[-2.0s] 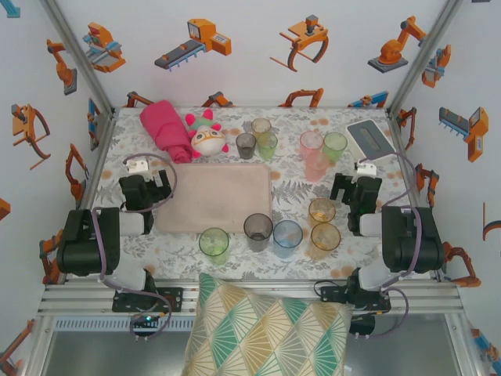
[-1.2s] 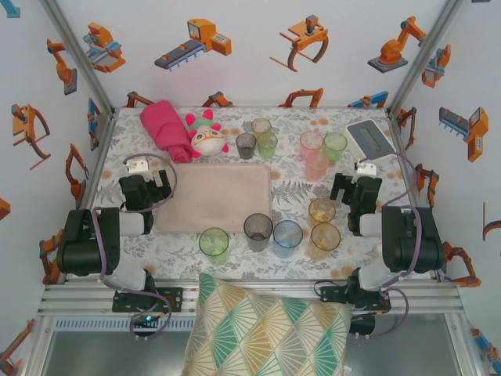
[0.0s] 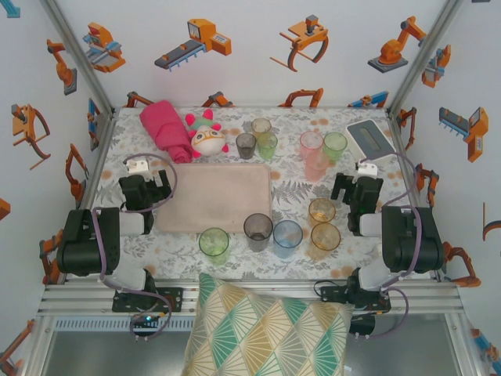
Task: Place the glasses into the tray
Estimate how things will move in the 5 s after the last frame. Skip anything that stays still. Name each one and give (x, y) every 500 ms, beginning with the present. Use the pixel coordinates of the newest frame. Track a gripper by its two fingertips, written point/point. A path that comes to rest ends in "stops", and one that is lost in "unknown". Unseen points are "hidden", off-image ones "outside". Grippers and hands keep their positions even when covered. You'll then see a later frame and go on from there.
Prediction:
robot's left gripper: (138, 178)/(164, 174) (136, 174)/(162, 171) (139, 173)/(165, 172) (135, 157)/(163, 156) (139, 157)/(167, 159) (163, 166)/(187, 180) (175, 173)/(197, 189) (197, 180)/(215, 199) (205, 201)/(219, 222) (210, 207)/(223, 230) (211, 212)/(221, 230)
robot's right gripper: (342, 178)/(368, 183) (350, 170)/(377, 177) (367, 166)/(395, 177) (371, 162)/(400, 176) (365, 168)/(394, 181) (347, 151)/(378, 161) (320, 153)/(352, 157) (320, 160)/(349, 165) (323, 172)/(353, 178) (330, 173)/(360, 179) (329, 170)/(359, 177)

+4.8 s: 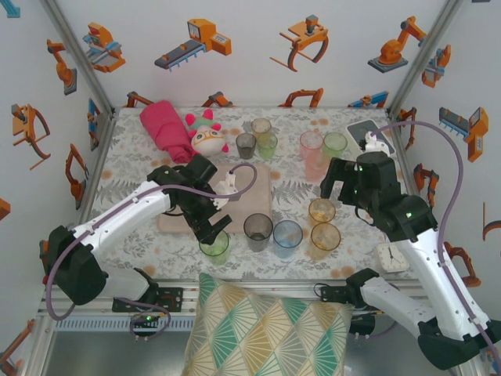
tall green glass: (214, 246) (214, 245) (213, 245) (212, 244) (211, 243) (210, 240) (211, 235) (204, 235) (197, 222) (179, 204) (173, 206)
robot's left gripper: (209, 212)/(222, 233) (211, 213)/(220, 229) (212, 215)/(219, 227) (212, 215)/(216, 223) (212, 215)/(215, 220) (213, 215)/(214, 217) (214, 211)/(215, 213) (209, 211)/(210, 213) (200, 199)/(201, 201) (176, 182)/(178, 184) (163, 183)/(165, 185)

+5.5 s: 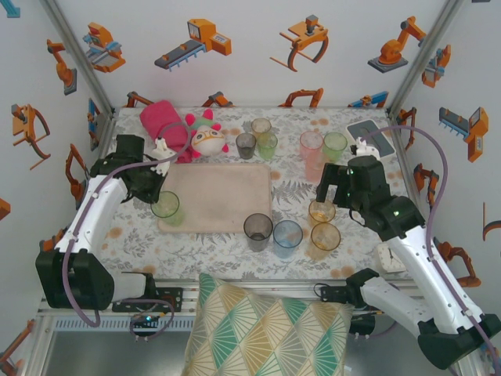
robot's left gripper: (161, 187)/(163, 188) (160, 186)/(162, 188) (160, 185)/(164, 188) (155, 184)/(165, 190) (143, 168)/(161, 179) (193, 156)/(210, 183) (237, 190)/(248, 215) (254, 200)/(264, 222) (257, 203)/(266, 221) (258, 207)/(265, 219) (259, 208)/(265, 218)
robot's right gripper: (324, 177)/(355, 182) (323, 177)/(354, 182) (322, 175)/(353, 180) (322, 175)/(353, 180) (322, 175)/(352, 180) (321, 176)/(352, 182) (332, 179)/(363, 188) (334, 179)/(365, 189) (334, 181)/(364, 191) stops

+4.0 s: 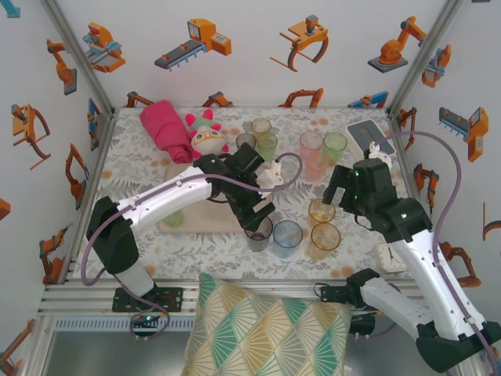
tall gray glass: (258, 233) (258, 233) (258, 233) (258, 233) (254, 233) (249, 225) (234, 206) (208, 189) (183, 172) (168, 166) (168, 176)
robot's left gripper: (257, 202)/(266, 220) (258, 207)/(264, 219) (259, 208)/(265, 218) (261, 210)/(263, 216) (260, 210)/(262, 213) (258, 207)/(259, 210) (238, 176)/(240, 178) (201, 150)/(203, 151) (164, 137)/(167, 138) (156, 149)/(159, 149) (158, 158)/(160, 158)

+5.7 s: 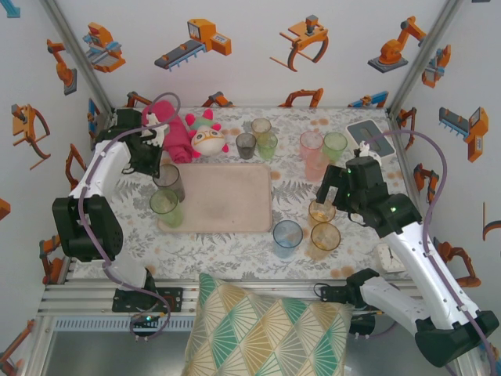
robot's left gripper: (160, 163)/(162, 164) (160, 163)/(163, 164) (158, 163)/(165, 165) (154, 160)/(166, 163) (147, 146)/(165, 152) (187, 137)/(204, 152) (227, 159)/(241, 180) (251, 183)/(263, 204) (279, 197)/(290, 216) (287, 206)/(296, 225) (286, 208)/(295, 225)
robot's right gripper: (325, 181)/(355, 190) (325, 181)/(355, 190) (325, 181)/(355, 190) (325, 181)/(355, 190) (325, 181)/(355, 190) (329, 182)/(359, 191) (343, 186)/(373, 199) (352, 185)/(382, 200) (358, 191)/(388, 206) (367, 193)/(399, 210) (374, 193)/(405, 211)

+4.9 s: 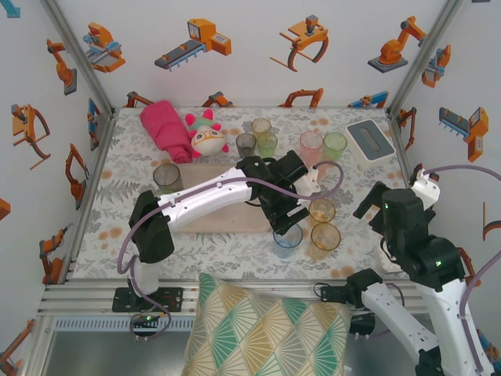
tall blue glass: (287, 239) (287, 239) (287, 239) (287, 239) (287, 237) (282, 225) (247, 186) (204, 142) (175, 143) (169, 151) (172, 157)
robot's left gripper: (286, 208)/(295, 225) (289, 213)/(296, 227) (290, 215)/(295, 225) (291, 217)/(294, 224) (291, 217)/(293, 220) (289, 207)/(291, 210) (257, 157)/(259, 159) (197, 121)/(200, 122) (164, 124)/(166, 124) (159, 134)/(161, 135) (163, 139)/(166, 139)
robot's right gripper: (374, 193)/(405, 211) (373, 193)/(405, 211) (373, 193)/(404, 212) (372, 194)/(404, 212) (372, 192)/(403, 210) (372, 192)/(403, 210) (371, 192)/(403, 209) (367, 191)/(398, 207) (364, 190)/(395, 205) stops

